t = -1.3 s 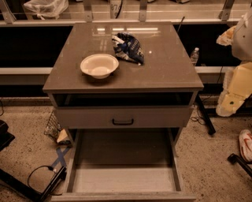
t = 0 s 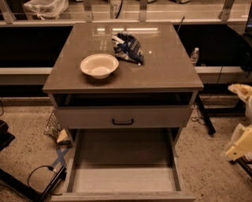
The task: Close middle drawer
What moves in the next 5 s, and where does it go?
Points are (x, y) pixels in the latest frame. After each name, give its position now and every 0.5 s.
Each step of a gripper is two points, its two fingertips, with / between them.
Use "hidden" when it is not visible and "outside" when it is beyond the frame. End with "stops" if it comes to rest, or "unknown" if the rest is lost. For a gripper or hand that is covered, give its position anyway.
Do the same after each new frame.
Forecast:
gray drawer with black handle: (124, 167) (124, 167) (124, 167) (124, 167) (124, 167) (124, 167) (124, 167) (124, 167) (124, 166) (124, 163) (124, 160)
robot gripper: (229, 88)/(225, 157) (229, 117)/(220, 183) (229, 151)/(217, 200) (221, 163)/(215, 185) (209, 178)/(207, 186) (196, 195)/(196, 197) outside outside outside (165, 199)/(165, 200) (159, 192)/(159, 195)

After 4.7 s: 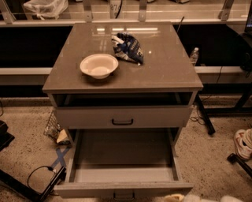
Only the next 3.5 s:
gray drawer with black handle: (124, 163) (124, 158) (124, 150) (124, 147) (124, 145) (124, 141) (124, 138) (124, 137)
robot gripper: (165, 199)/(165, 200) (158, 189)/(158, 192) (155, 180)/(155, 183) (154, 174)/(155, 176) (154, 167)/(155, 170) (154, 163)/(154, 166) (155, 154)/(155, 157) (156, 146)/(156, 148)

